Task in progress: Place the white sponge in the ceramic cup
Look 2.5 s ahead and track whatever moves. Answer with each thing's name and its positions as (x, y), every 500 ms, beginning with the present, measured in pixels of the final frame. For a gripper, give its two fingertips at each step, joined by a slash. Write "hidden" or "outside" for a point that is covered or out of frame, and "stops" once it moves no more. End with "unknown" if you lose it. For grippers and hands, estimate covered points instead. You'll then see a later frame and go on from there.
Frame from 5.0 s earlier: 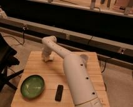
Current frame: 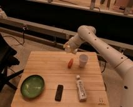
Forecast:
white sponge: (69, 49) (72, 50) (75, 50) (79, 51) (81, 51) (81, 53)
robot's right gripper: (68, 52)/(67, 51) (72, 52)/(71, 51) (75, 53)/(75, 52) (77, 53)/(77, 52) (79, 55)/(78, 51) (81, 61)/(78, 48)

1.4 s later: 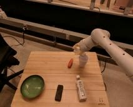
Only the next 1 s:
white sponge: (78, 51) (81, 51) (81, 53)
robot's right gripper: (77, 53)/(76, 52) (79, 54)/(79, 51) (81, 60)/(78, 48)

